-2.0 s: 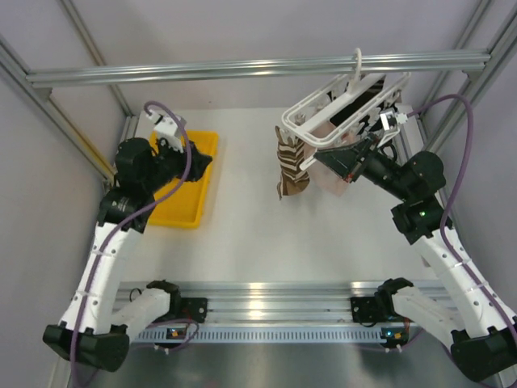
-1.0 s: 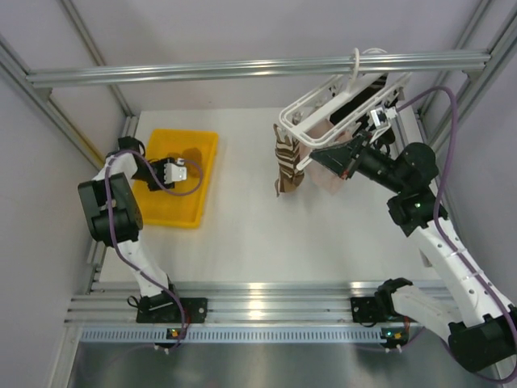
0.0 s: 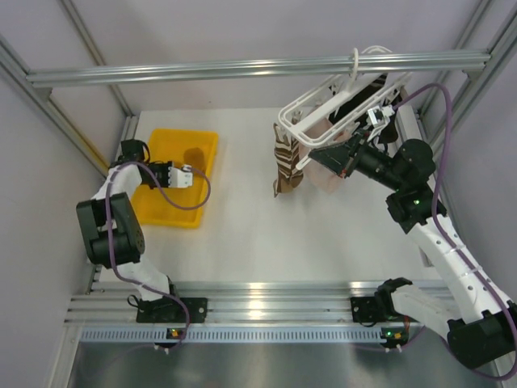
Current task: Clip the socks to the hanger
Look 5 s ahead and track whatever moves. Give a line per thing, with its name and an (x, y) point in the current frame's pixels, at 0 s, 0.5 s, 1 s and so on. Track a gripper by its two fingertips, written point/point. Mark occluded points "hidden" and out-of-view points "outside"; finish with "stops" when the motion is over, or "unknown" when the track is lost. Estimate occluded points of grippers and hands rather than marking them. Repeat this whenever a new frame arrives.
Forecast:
mustard yellow sock: hidden (184, 192) (185, 194) (185, 194) (185, 194) (189, 191) (220, 177) (268, 181) (289, 183) (292, 179) (296, 180)
robot's left gripper: (172, 177)/(172, 177) (185, 200)/(185, 200) (173, 184)/(181, 195) (181, 184)/(183, 203) (188, 196)/(189, 205) (183, 195)/(183, 195) (225, 180)/(225, 180) (274, 181)/(274, 181) (290, 177)/(290, 177) (295, 172)/(295, 172) (299, 174)/(299, 174)

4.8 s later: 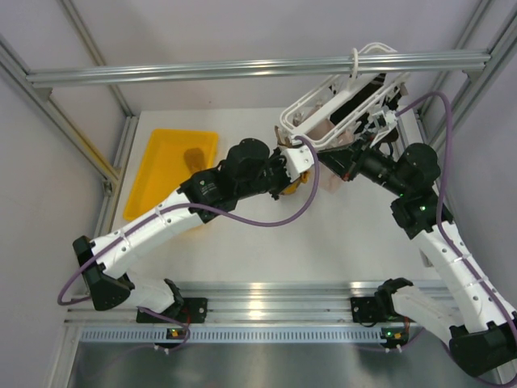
mustard yellow sock: (295, 180) (297, 179) (298, 178) (295, 173) (285, 166) (278, 159) (284, 153) (286, 150) (280, 151) (274, 149) (272, 146)
robot's left gripper: (299, 175)/(299, 175) (302, 172)/(302, 172) (303, 171)/(303, 171) (297, 165)/(297, 165) (284, 159)/(284, 159) (274, 153)/(274, 153) (270, 151)/(275, 159) (278, 160)/(285, 176) (305, 156)/(318, 169) (300, 142)/(320, 152) (304, 126)/(317, 131)
robot's right gripper: (317, 153)/(317, 153) (316, 155)/(317, 154) (311, 160)/(321, 153) (322, 177)/(331, 166) (326, 163)/(338, 153) (316, 144)/(323, 138) (311, 144)/(311, 143) (323, 144)/(328, 140) (321, 140)/(327, 137) (329, 133)/(339, 130) (334, 130)/(344, 128)

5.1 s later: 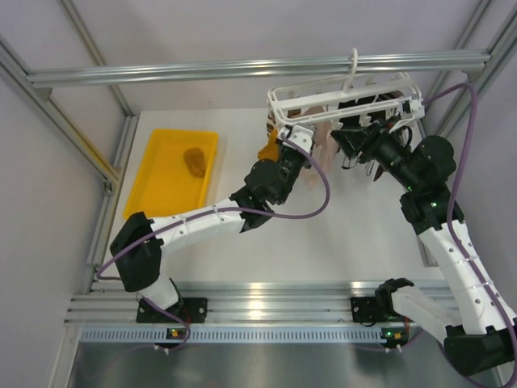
white clip hanger: (344, 99) (337, 101) (326, 100) (339, 102) (344, 100) stops
mustard yellow sock: (271, 146) hidden (252, 136) hidden hidden (293, 141) (285, 153) (287, 156) stops
mustard yellow sock: (195, 162) (195, 162) (195, 162) (195, 162) (195, 162) (195, 162) hidden (195, 162) (195, 162) (195, 165) (189, 191)
robot's left gripper: (308, 126)/(314, 128) (306, 137)/(312, 143) (303, 134)/(307, 141) (309, 138)/(311, 145) (311, 142)/(313, 147) (301, 156)/(309, 175) (219, 148)/(232, 155) (180, 176)/(190, 183) (186, 150)/(191, 160) (187, 167)/(188, 169) (176, 196)/(180, 198)
robot's right gripper: (334, 131)/(343, 128) (321, 137)/(328, 133) (315, 139)/(321, 132) (309, 139)/(316, 130) (306, 136)/(310, 130) stops

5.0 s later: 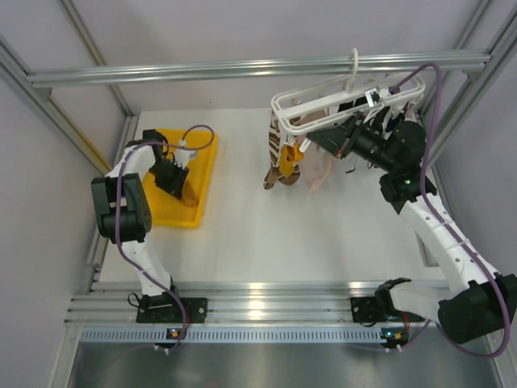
mustard yellow sock: (188, 193) (188, 193) (188, 194) (187, 191) (192, 182) (262, 204) (294, 175) (300, 164) (300, 162) (303, 159) (306, 155)
robot's left gripper: (175, 196)/(180, 198) (179, 191)/(181, 202) (189, 189)/(185, 205) (186, 203)/(186, 203) (194, 180)/(194, 180) (264, 197)/(264, 197) (297, 178)/(297, 178) (298, 161)/(298, 161) (298, 158)/(298, 158) (301, 152)/(301, 152) (304, 150)/(304, 150)

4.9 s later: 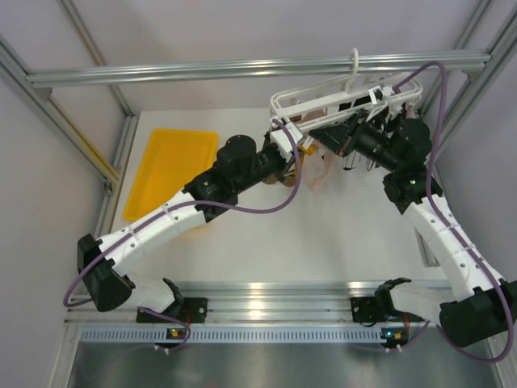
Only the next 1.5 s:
mustard yellow sock: hidden hidden (270, 152) (292, 160)
robot's left gripper: (303, 150)/(303, 150) (306, 148)/(306, 148) (296, 151)/(308, 166) (240, 169)/(263, 184)
robot's right gripper: (311, 132)/(312, 131) (308, 132)/(316, 128) (308, 141)/(322, 135) (324, 182)/(343, 171)

